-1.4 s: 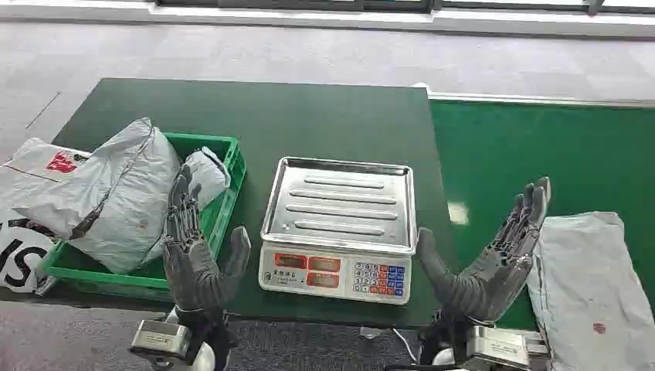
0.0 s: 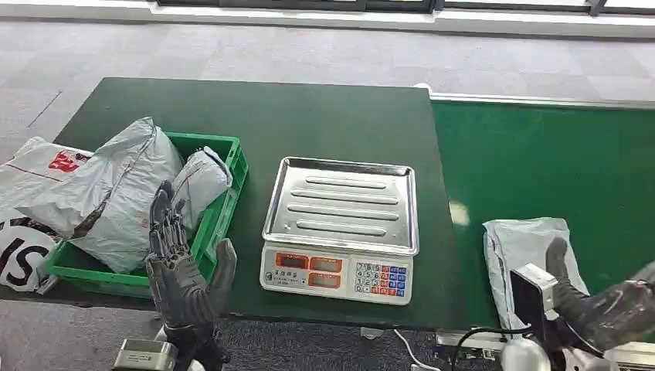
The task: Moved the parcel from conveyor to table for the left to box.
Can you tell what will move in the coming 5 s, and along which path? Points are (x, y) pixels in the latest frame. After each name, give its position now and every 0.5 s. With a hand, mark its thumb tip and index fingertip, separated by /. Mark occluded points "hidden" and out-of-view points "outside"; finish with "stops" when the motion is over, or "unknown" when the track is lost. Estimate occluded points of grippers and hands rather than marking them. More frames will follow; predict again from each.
flat grey plastic parcel: (538, 290) (527, 290) (516, 290) (508, 290) (507, 290) (506, 291) (498, 292) (496, 293) (609, 270) (528, 199) (408, 155)
large white plastic parcel: (113, 198) (113, 198) (113, 198) (113, 198) (113, 198) (113, 198) (128, 190) (119, 170) hidden hidden hidden
small white plastic parcel: (193, 192) (193, 192) (193, 192) (193, 192) (193, 192) (193, 192) (191, 193) (149, 170) hidden hidden hidden
left robot hand: (225, 240)/(166, 182) (225, 235)/(165, 178) (225, 231)/(165, 174) (226, 225)/(167, 166) (227, 222)/(168, 165) (220, 222)/(159, 165) (216, 223)/(152, 166) (213, 224)/(148, 167) (203, 226)/(136, 172) (211, 220)/(147, 164) (234, 212)/(175, 154)
right robot hand: (559, 240)/(653, 251) (542, 252)/(630, 257) (526, 264)/(605, 264) (508, 275)/(577, 266) (480, 289)/(534, 268) (476, 304)/(511, 266) (478, 298)/(503, 276) (479, 296)/(506, 276) (601, 286)/(631, 272) (511, 211)/(544, 206) (394, 158)/(418, 144)
human hand: outside outside outside outside outside outside (116, 218)/(143, 235) (112, 176)/(121, 189) outside outside outside

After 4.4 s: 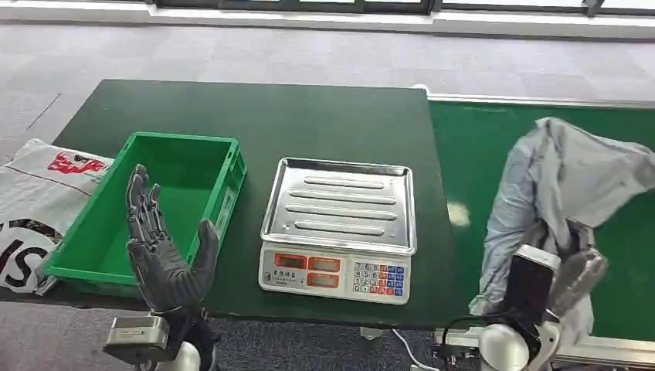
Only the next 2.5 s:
flat grey plastic parcel: (557, 210) (414, 154) (382, 162) (347, 187) (333, 197) (333, 197)
left robot hand: (206, 221)/(140, 166) (232, 213)/(173, 155) (243, 209)/(184, 150) (246, 205)/(189, 145) stops
right robot hand: (538, 224)/(573, 221) (401, 159)/(427, 145) (365, 157)/(385, 140) (330, 182)/(343, 163) (316, 190)/(333, 156) (316, 189)/(343, 134)

